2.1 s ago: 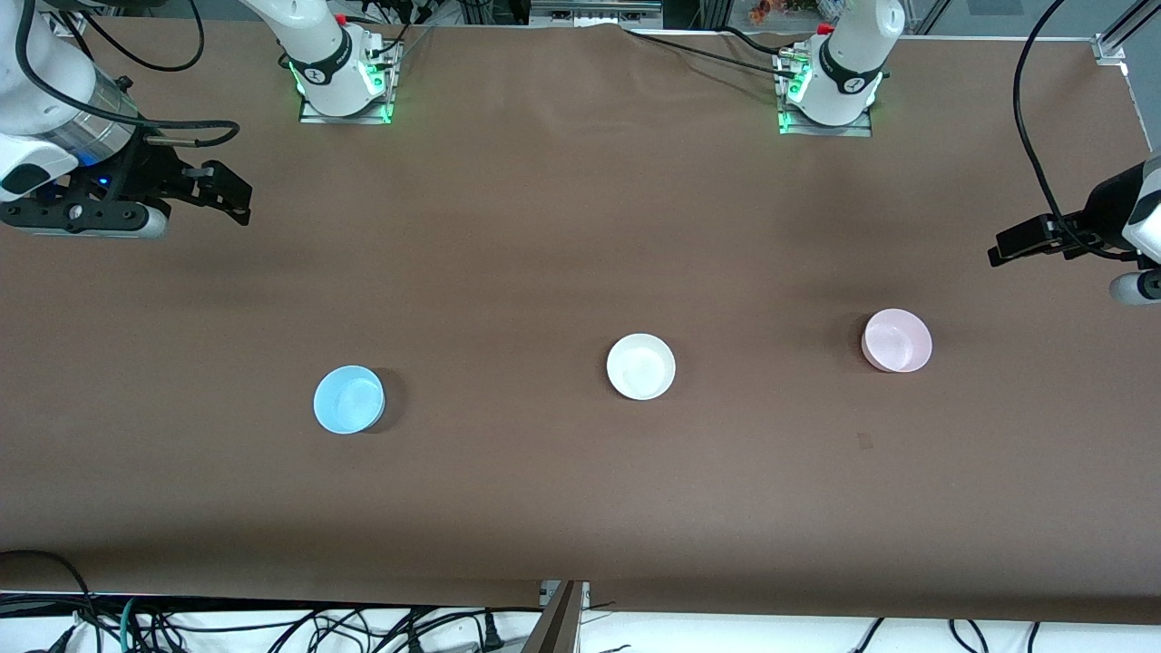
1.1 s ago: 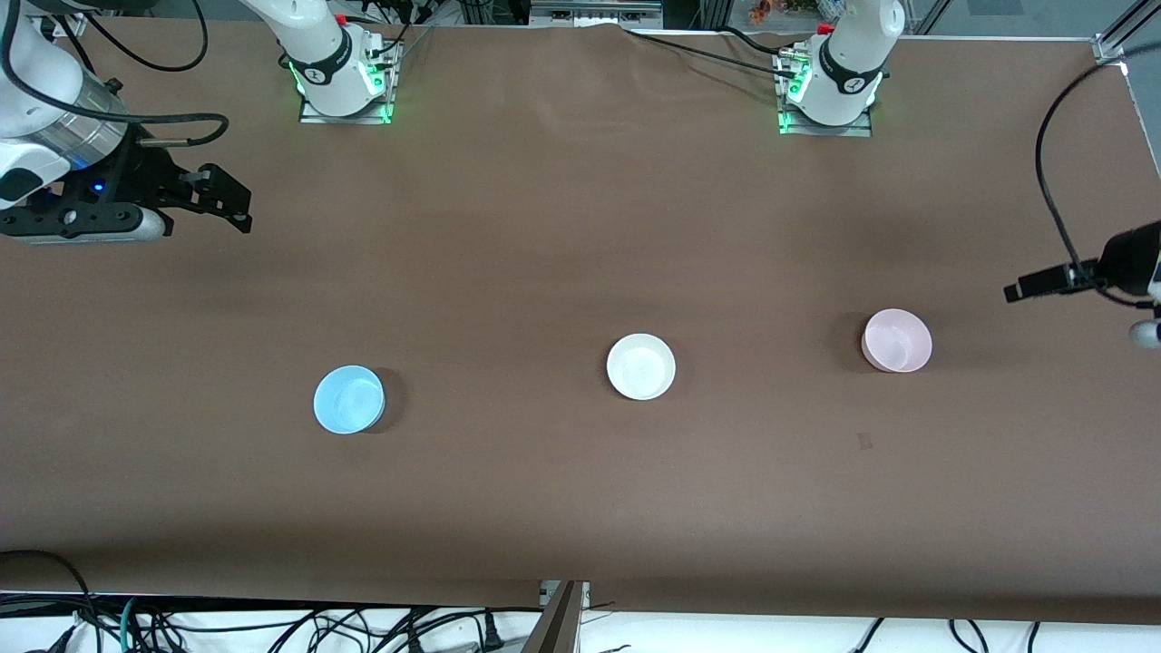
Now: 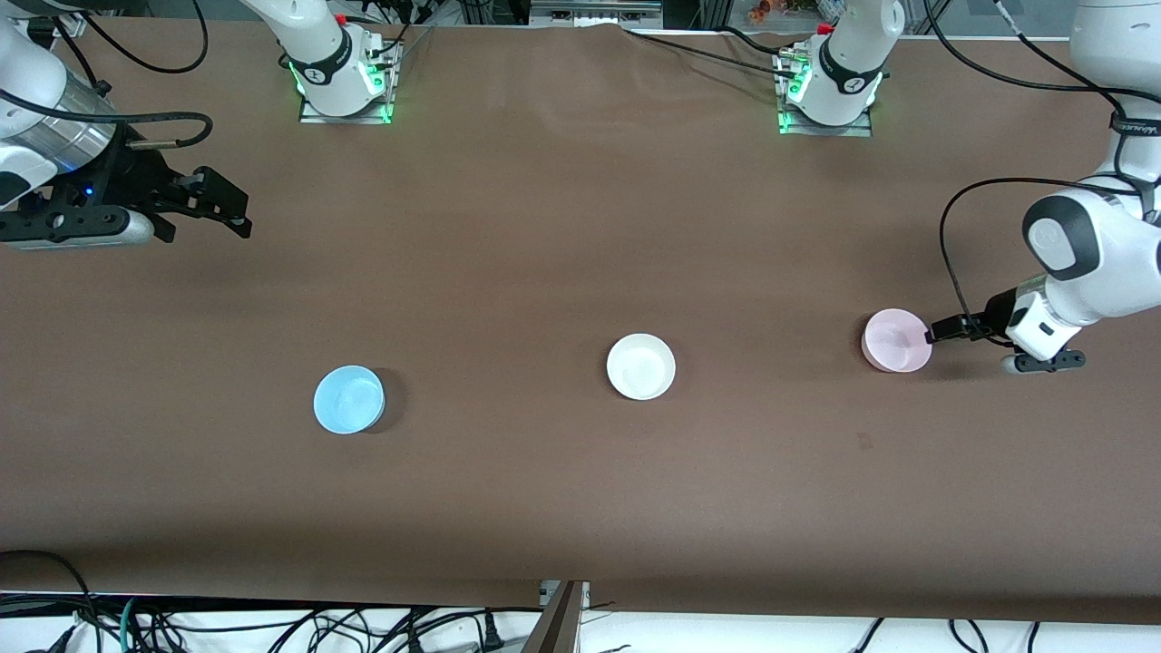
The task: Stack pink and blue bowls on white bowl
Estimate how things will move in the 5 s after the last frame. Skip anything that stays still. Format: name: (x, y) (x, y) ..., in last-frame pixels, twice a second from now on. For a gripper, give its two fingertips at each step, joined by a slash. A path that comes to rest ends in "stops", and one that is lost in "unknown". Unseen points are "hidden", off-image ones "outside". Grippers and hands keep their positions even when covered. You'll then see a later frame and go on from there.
pink bowl: (896, 341) (896, 341) (896, 341) (891, 354) (788, 354) (685, 354) (638, 355) stops
robot's left gripper: (929, 339)/(969, 336) (915, 340)/(947, 340) (919, 341)/(925, 342) (917, 356)/(918, 356) (817, 371)/(818, 371) (712, 356)/(713, 356) (666, 358)/(667, 358) (670, 360)/(671, 360) (670, 359)/(671, 360) (668, 359)/(673, 359) (662, 365)/(699, 366)
robot's right gripper: (175, 236)/(246, 232) (176, 238)/(246, 234) (174, 240)/(244, 236) (168, 240)/(237, 238) (170, 245)/(240, 242) (208, 277)/(271, 276) (205, 286)/(269, 285) (224, 306)/(285, 305) (219, 309)/(279, 309) (239, 338)/(295, 339) (278, 379)/(328, 380)

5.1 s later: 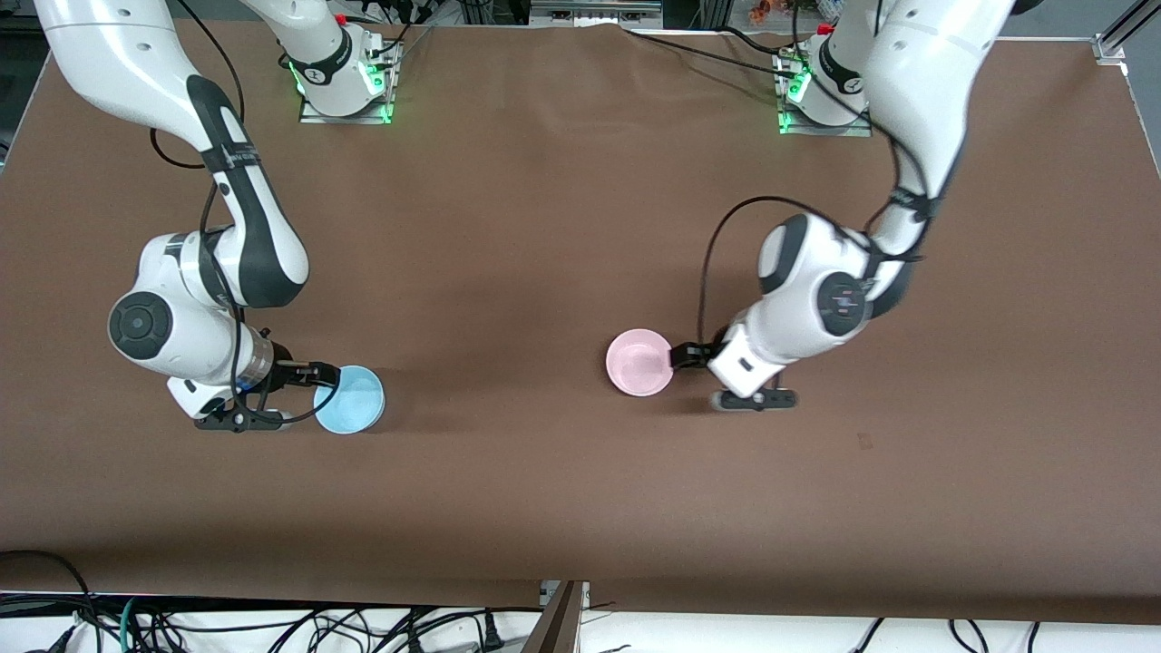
blue bowl: (348, 399) (348, 399) (356, 401) (448, 378) (541, 355) (634, 332) (641, 341) (644, 350) (645, 355) stops
robot's left gripper: (673, 365)/(716, 365) (881, 346)/(937, 346) (945, 306)/(1008, 305) (949, 307)/(1013, 306) (948, 308)/(1012, 307) (949, 315)/(1014, 314) (956, 324)/(1021, 323) (954, 325)/(1019, 325) (952, 327)/(1018, 326) (947, 329)/(1012, 330) (942, 325)/(1007, 327)
robot's right gripper: (282, 382)/(332, 383) (302, 399)/(338, 397) (323, 404)/(326, 404) (366, 396)/(367, 396) (504, 357)/(505, 357) (600, 324)/(601, 324) (604, 339)/(605, 339) (611, 344)/(612, 344) (611, 350)/(612, 350) stops

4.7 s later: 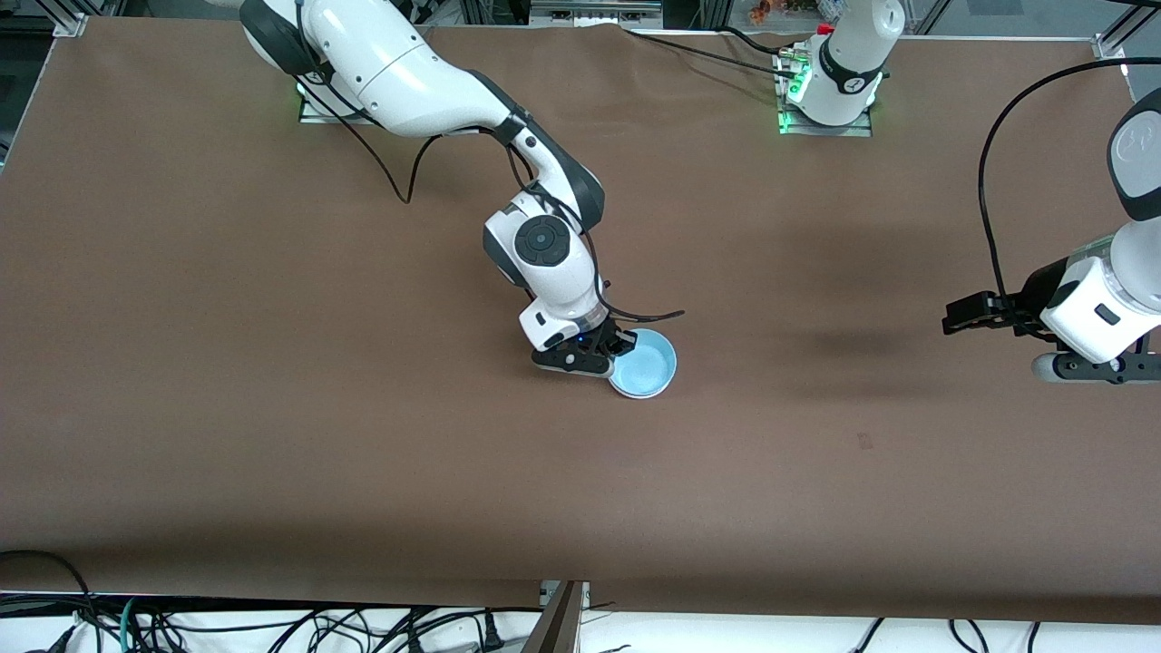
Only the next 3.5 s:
robot's left gripper: (947, 326)/(1012, 327) (936, 324)/(1001, 326) (899, 323)/(964, 329) (884, 323)/(948, 331) (843, 334)/(905, 344) (839, 344)/(899, 354) (889, 334)/(954, 340) (955, 326)/(1028, 326)
robot's right gripper: (609, 357)/(610, 358) (596, 356)/(619, 359) (522, 365)/(574, 379) (393, 358)/(451, 371) (304, 340)/(367, 350) (179, 275)/(249, 279) (137, 240)/(206, 243) (132, 232)/(201, 232)

